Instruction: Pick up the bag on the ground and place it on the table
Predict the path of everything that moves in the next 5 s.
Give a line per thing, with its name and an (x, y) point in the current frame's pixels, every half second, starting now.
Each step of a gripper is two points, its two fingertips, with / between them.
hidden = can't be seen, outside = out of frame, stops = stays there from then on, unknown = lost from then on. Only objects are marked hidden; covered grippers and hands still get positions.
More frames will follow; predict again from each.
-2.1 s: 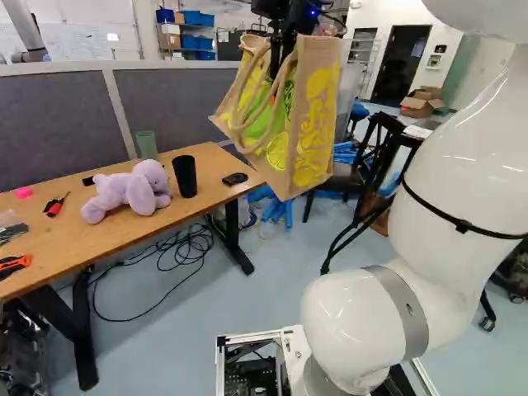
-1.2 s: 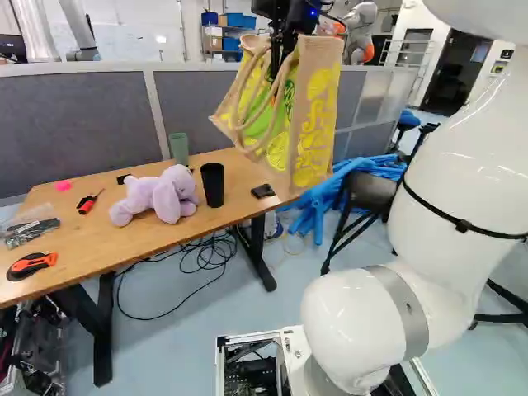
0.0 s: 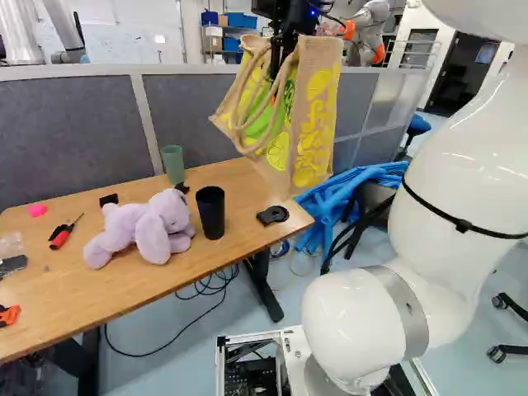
burlap tote bag with lemon print: (282, 113) (282, 113) (279, 112) (274, 117) (267, 124) (260, 131) (257, 140) (255, 149) (252, 158) (250, 167) (248, 172)
robot's right gripper: (274, 107)/(276, 107) (274, 107)/(276, 107) (273, 107)/(275, 107) (262, 104)/(264, 105) (254, 113)/(256, 113) (254, 125)/(255, 125) (252, 134)/(254, 134) (250, 142)/(251, 142) (247, 151)/(249, 151) (246, 160)/(247, 160) (244, 167)/(245, 167)

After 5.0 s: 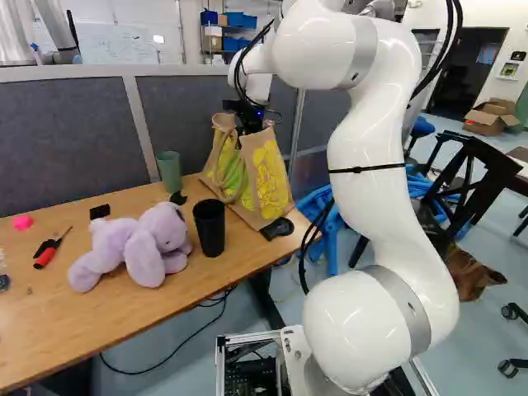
robot's right gripper: (244, 167)/(245, 167) (244, 168)/(245, 168) (234, 166)/(255, 165) (230, 156)/(260, 156) (230, 147)/(261, 147) (229, 137)/(261, 138) (229, 128)/(262, 128) (229, 117)/(262, 118) (228, 106)/(263, 108) (228, 101)/(263, 103) (228, 101)/(263, 103)

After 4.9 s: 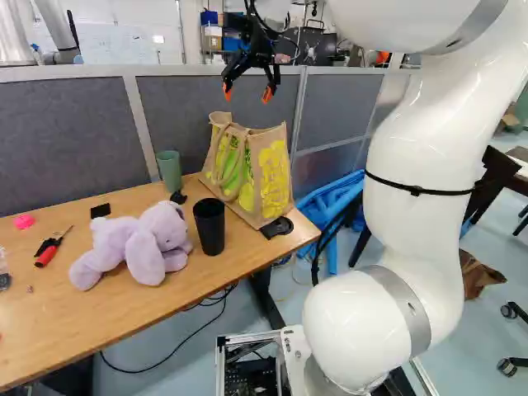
burlap tote bag with lemon print: (249, 171) (248, 166) (247, 160) (246, 156) (245, 151) (245, 146) (244, 142) stops
robot's right gripper: (228, 101)/(263, 103) (228, 101)/(263, 103) (228, 101)/(263, 103) (228, 101)/(263, 103) (228, 101)/(263, 103) (228, 101)/(263, 103) (228, 101)/(263, 103) (228, 101)/(263, 103) (229, 102)/(263, 104) (231, 107)/(265, 107) (236, 114)/(269, 114)

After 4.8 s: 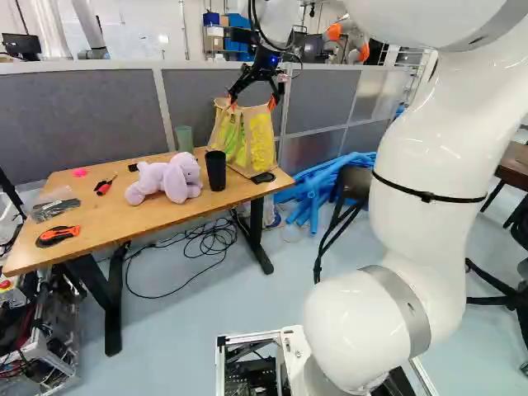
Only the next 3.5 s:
robot's right gripper: (233, 111)/(267, 111) (239, 119)/(272, 118) (246, 130)/(279, 128) (255, 142)/(287, 140) (262, 154)/(294, 152) (267, 163)/(300, 161) (270, 171)/(305, 169) (272, 175)/(308, 174)

